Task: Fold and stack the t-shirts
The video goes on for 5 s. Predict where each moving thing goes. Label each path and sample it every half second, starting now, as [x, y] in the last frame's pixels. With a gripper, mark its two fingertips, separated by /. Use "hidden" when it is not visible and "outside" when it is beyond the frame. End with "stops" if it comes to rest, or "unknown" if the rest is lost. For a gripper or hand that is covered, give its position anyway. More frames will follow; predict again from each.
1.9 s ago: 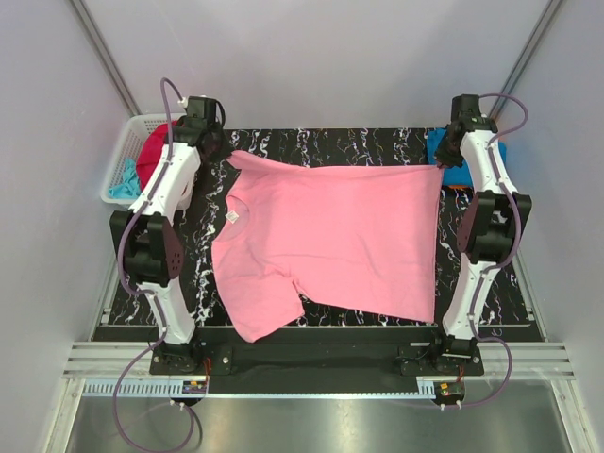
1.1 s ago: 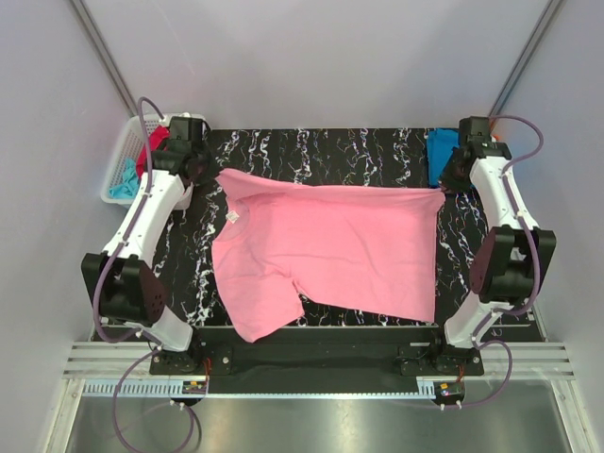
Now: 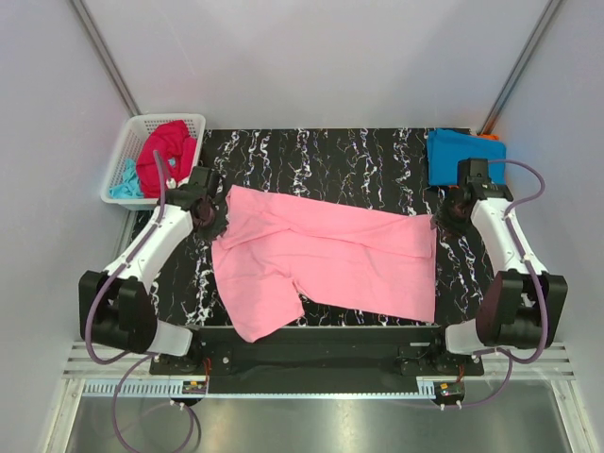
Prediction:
pink t-shirt: [320, 258] [320, 258] [320, 258] [320, 259] [322, 261] [323, 263] [329, 266] [330, 266] [330, 266] [329, 264] [321, 247]
robot's left gripper: [215, 237]/[219, 234] [244, 204]/[247, 202] [256, 208]/[258, 207] [249, 217]/[251, 216] [247, 215]/[249, 215] [246, 216]/[248, 215] [228, 219]/[230, 218] [233, 207]/[235, 206] [258, 208]/[260, 207] [263, 215]/[265, 214] [247, 204]/[250, 203]
robot's right gripper: [434, 228]/[443, 233] [418, 221]/[426, 226] [400, 222]/[408, 226] [409, 234]/[415, 237] [419, 246]/[423, 248] [422, 250]/[426, 251] [437, 260]/[438, 260] [434, 244]/[438, 245] [421, 246]/[429, 249] [405, 250]/[413, 252] [389, 221]/[397, 223]

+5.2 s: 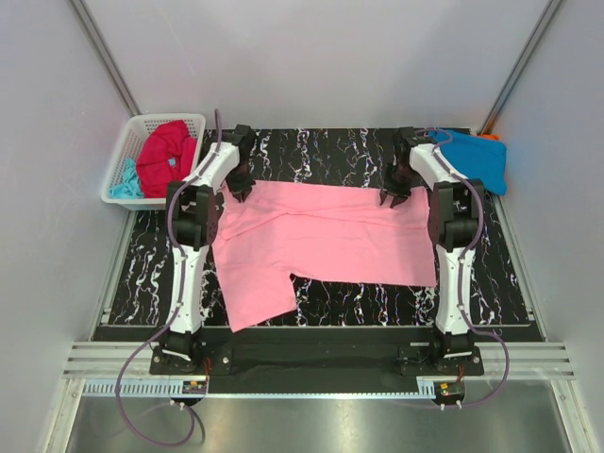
pink t-shirt: [318, 240] [317, 225] stops
robot's left gripper: [240, 201]/[243, 200] [242, 190]/[244, 189] [247, 160]/[250, 158] [257, 176]/[262, 174] [256, 185]/[261, 183] [257, 189]/[261, 188] [259, 191]/[263, 189] [262, 191]/[262, 191] [267, 196]/[267, 196] [270, 220]/[270, 220] [281, 231]/[284, 230]
robot's right gripper: [382, 205]/[390, 207] [379, 188]/[388, 190] [384, 174]/[393, 176] [384, 187]/[393, 189] [380, 197]/[388, 199] stops

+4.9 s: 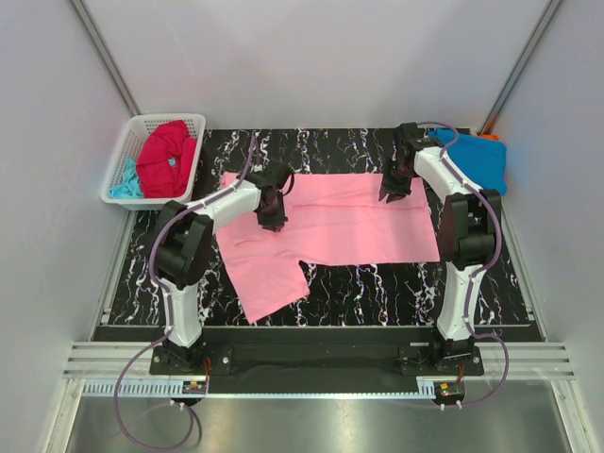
robot's left gripper: [276, 229]/[279, 229] [288, 233]/[291, 232] [255, 281]/[273, 273] [236, 314]/[250, 307] [239, 323]/[254, 317] [255, 316]/[258, 315] [248, 312]/[248, 312] [241, 304]/[241, 304] [240, 301]/[240, 301] [239, 301]/[239, 301] [231, 289]/[231, 289]
robot's right gripper: [381, 200]/[386, 201] [385, 203]/[392, 205] [394, 239]/[404, 243] [394, 243]/[403, 247] [394, 245]/[403, 249] [395, 247]/[404, 251] [403, 246]/[413, 251] [428, 252]/[437, 259] [427, 258]/[436, 266] [431, 259]/[431, 259] [435, 263]/[435, 263]

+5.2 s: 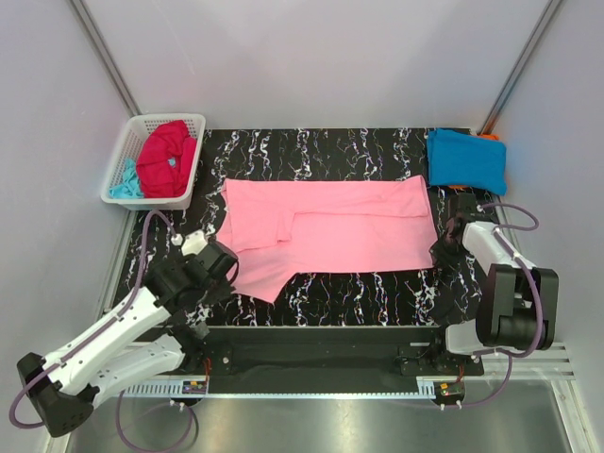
pink t-shirt: [321, 229] [323, 225] [324, 220] [324, 217] stops
robot's left gripper: [227, 290]/[227, 290] [236, 248]/[236, 248] [218, 238]/[218, 238] [215, 224]/[215, 224] [221, 208]/[221, 208] [222, 198]/[222, 198] [215, 202]/[238, 190] [233, 219]/[250, 210] [251, 235]/[265, 229] [257, 224]/[265, 221] [261, 222]/[261, 222]
robot's right gripper: [436, 264]/[436, 264] [437, 248]/[437, 248] [437, 241]/[437, 241] [432, 220]/[432, 220] [426, 203]/[426, 203] [417, 185]/[427, 193] [405, 189]/[416, 198] [382, 197]/[394, 205] [379, 206]/[391, 214] stops

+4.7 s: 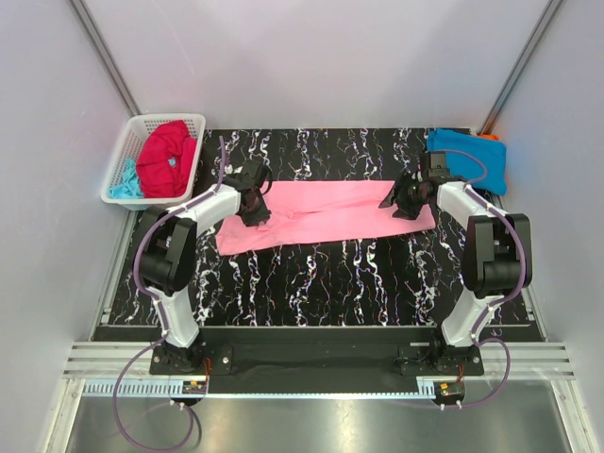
pink t-shirt: [323, 213] [323, 213] [323, 212] [323, 212] [323, 212] [323, 212] [324, 213] [325, 217] [313, 229] [310, 235] [312, 237]
robot's left gripper: [258, 223]/[264, 221] [259, 220]/[259, 220] [275, 177]/[275, 177] [279, 196]/[291, 192] [273, 183]/[285, 178] [255, 209]/[268, 204] [251, 213]/[265, 209] [250, 198]/[265, 195] [265, 184]/[279, 179] [291, 170]/[303, 163] [283, 123]/[295, 118]
robot's right gripper: [381, 206]/[393, 215] [382, 208]/[394, 216] [382, 207]/[394, 215] [379, 208]/[390, 216] [380, 198]/[392, 206] [386, 196]/[399, 203] [389, 202]/[403, 208] [383, 230]/[399, 235] [341, 272]/[357, 274] [317, 287]/[333, 287] [314, 254]/[336, 254]

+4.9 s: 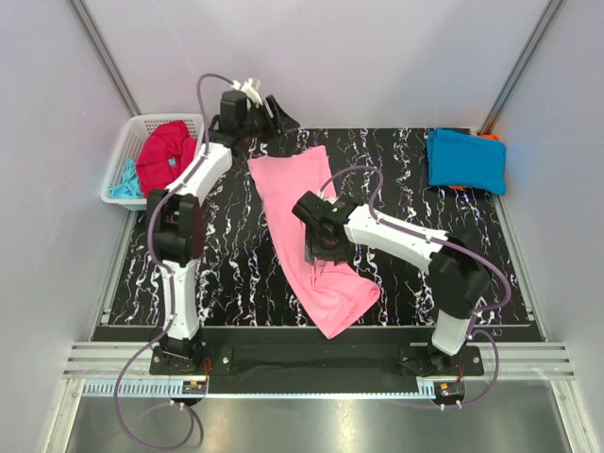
pink t-shirt: [312, 237] [312, 237] [312, 237] [313, 237] [317, 233] [331, 219] stops
robot's left gripper: [287, 131]/[298, 125] [248, 180]/[260, 173] [274, 221]/[286, 216] [291, 236]/[303, 232] [289, 250]/[301, 248] [292, 245]/[303, 243] [312, 251]/[322, 251] [320, 282]/[330, 282] [318, 299]/[329, 299] [323, 294]/[334, 295] [317, 296]/[328, 297]
robot's right gripper: [314, 263]/[335, 263] [348, 199]/[359, 201] [318, 199]/[318, 199] [307, 199]/[307, 199] [308, 195]/[308, 195] [331, 177]/[331, 177] [323, 169]/[333, 173] [357, 188]/[371, 192] [373, 263]/[385, 266] [370, 273]/[379, 277] [365, 286]/[372, 290]

